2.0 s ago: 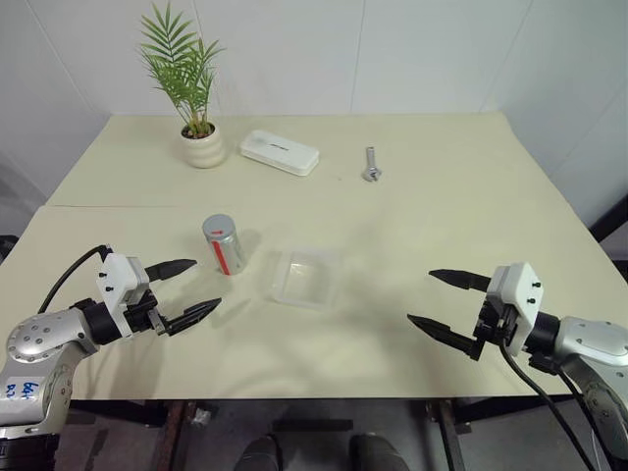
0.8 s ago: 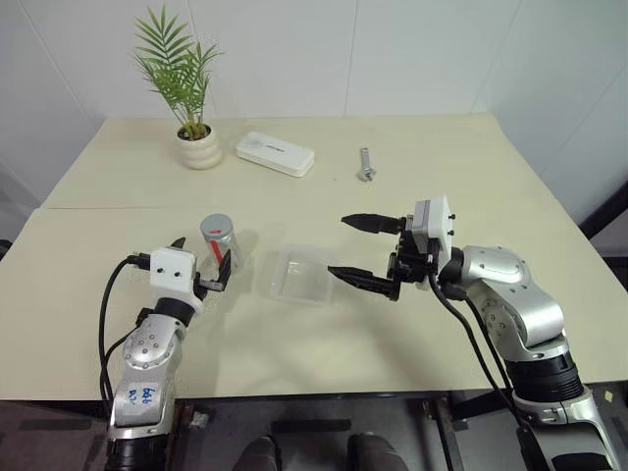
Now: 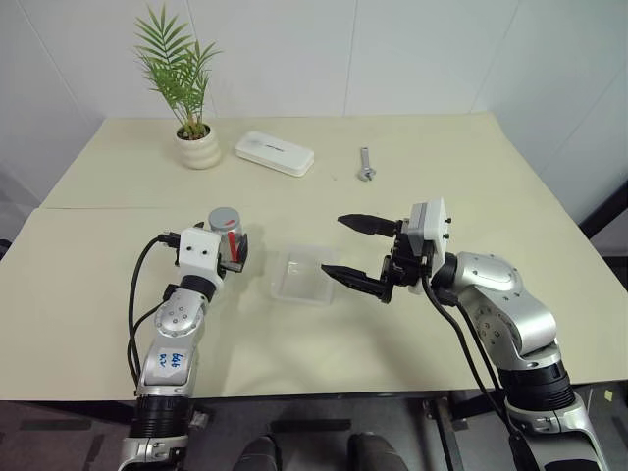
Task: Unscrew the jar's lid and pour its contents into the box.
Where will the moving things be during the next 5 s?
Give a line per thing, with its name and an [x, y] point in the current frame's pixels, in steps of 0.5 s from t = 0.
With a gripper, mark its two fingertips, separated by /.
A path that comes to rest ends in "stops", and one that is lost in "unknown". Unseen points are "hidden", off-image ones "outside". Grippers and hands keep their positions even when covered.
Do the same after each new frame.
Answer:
silver jar with red stripe: [230, 242] [225, 243] [225, 243] [220, 241] [204, 230] [262, 259] [276, 267] [275, 269] [268, 264] [256, 266] [257, 266]
grey lid with red arrow: [224, 219] [219, 220] [219, 220] [214, 220] [191, 205] [255, 229] [271, 239] [271, 243] [263, 241] [251, 241] [251, 241]
left gripper: [204, 222]/[246, 234] [197, 238]/[247, 240] [198, 230]/[247, 228] [200, 231]/[231, 231] [190, 220]/[227, 229] [258, 246]/[283, 263] [272, 254]/[296, 274] [273, 257]/[295, 280] [264, 248]/[287, 278] [254, 251]/[276, 278] [254, 251]/[277, 278]
right gripper: [337, 219]/[321, 266] [336, 223]/[321, 270] [338, 228]/[325, 276] [337, 229]/[324, 275] [332, 210]/[314, 252] [284, 195]/[264, 238] [263, 209]/[247, 246] [258, 221]/[250, 253] [257, 222]/[266, 266] [249, 200]/[254, 254] [249, 199]/[252, 253]

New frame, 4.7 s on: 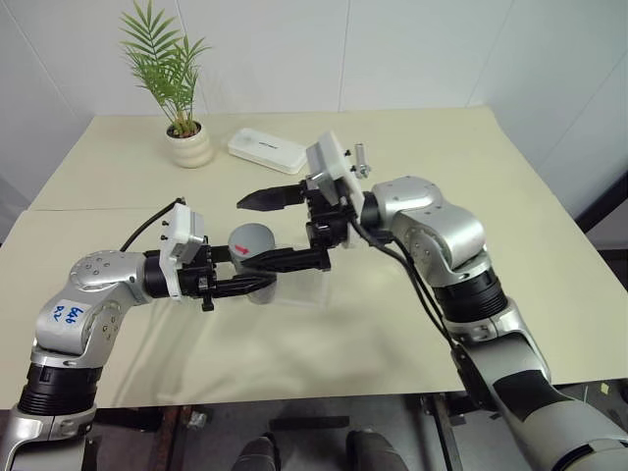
right gripper: [237, 206]/[240, 263] [255, 196]/[258, 248] [274, 186]/[275, 233] [275, 182]/[274, 227] [229, 204]/[229, 254] [234, 208]/[234, 259] [280, 193]/[277, 236] [299, 182]/[298, 222] [264, 196]/[261, 240] [238, 207]/[235, 255] [252, 208]/[250, 252]

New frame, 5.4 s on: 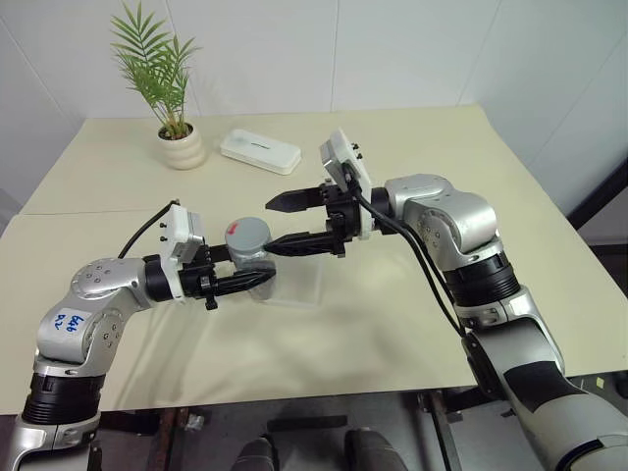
silver jar with red stripe: [254, 262] [255, 266] [255, 266] [256, 266] [250, 267] [234, 251] [224, 225] [237, 206] [264, 202] [236, 193] [144, 184]
grey lid with red arrow: [247, 235] [249, 240] [249, 240] [251, 239] [299, 185] [392, 246] [391, 254] [398, 256] [402, 255] [399, 254] [396, 254]
left gripper: [251, 249]/[276, 273] [252, 252]/[278, 277] [252, 252]/[278, 277] [253, 252]/[280, 278] [246, 255]/[272, 278] [228, 242]/[257, 259] [217, 214]/[247, 234] [235, 199]/[257, 209] [266, 207]/[281, 192] [234, 192]/[256, 189] [126, 177]/[160, 181]
right gripper: [265, 206]/[263, 247] [268, 203]/[272, 245] [238, 211]/[240, 256] [233, 222]/[234, 255] [287, 169]/[280, 193] [392, 226]/[375, 244] [386, 220]/[366, 253] [365, 249]/[350, 287] [363, 240]/[343, 274] [361, 237]/[341, 270] [361, 239]/[345, 278]

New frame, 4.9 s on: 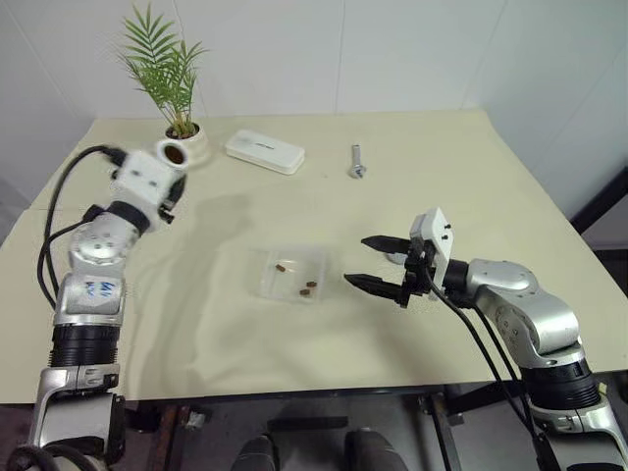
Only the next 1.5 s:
silver jar with red stripe: [167, 175] [132, 203] [116, 227] [101, 251]
left gripper: [153, 165]/[186, 174] [111, 208]/[148, 217] [93, 248]/[134, 263] [75, 287]/[120, 309]
right gripper: [360, 240]/[343, 276] [367, 239]/[353, 279] [374, 239]/[362, 281] [381, 239]/[371, 283]

